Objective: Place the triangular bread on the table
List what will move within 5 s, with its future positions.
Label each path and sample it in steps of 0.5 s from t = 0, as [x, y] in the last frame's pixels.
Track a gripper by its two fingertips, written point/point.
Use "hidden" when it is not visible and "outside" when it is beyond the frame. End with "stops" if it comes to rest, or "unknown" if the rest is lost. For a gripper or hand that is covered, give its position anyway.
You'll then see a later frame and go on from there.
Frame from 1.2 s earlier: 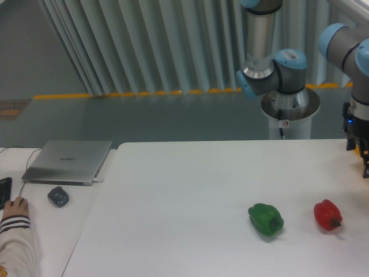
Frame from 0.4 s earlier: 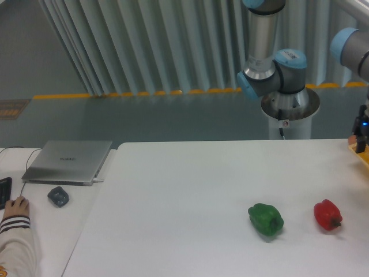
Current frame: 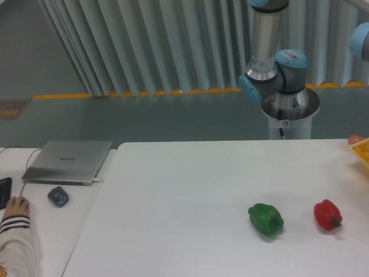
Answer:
triangular bread: hidden hidden hidden hidden hidden hidden hidden hidden [340, 175] [314, 191] [302, 212]
gripper: outside outside outside outside outside outside outside outside [359, 162]/[357, 160] [316, 176]/[314, 174] [309, 184]/[289, 165]

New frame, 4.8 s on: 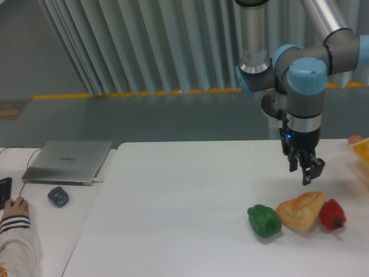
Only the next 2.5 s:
gripper: [311, 185]/[290, 165] [318, 185]/[297, 167] outside/[347, 159] outside outside outside

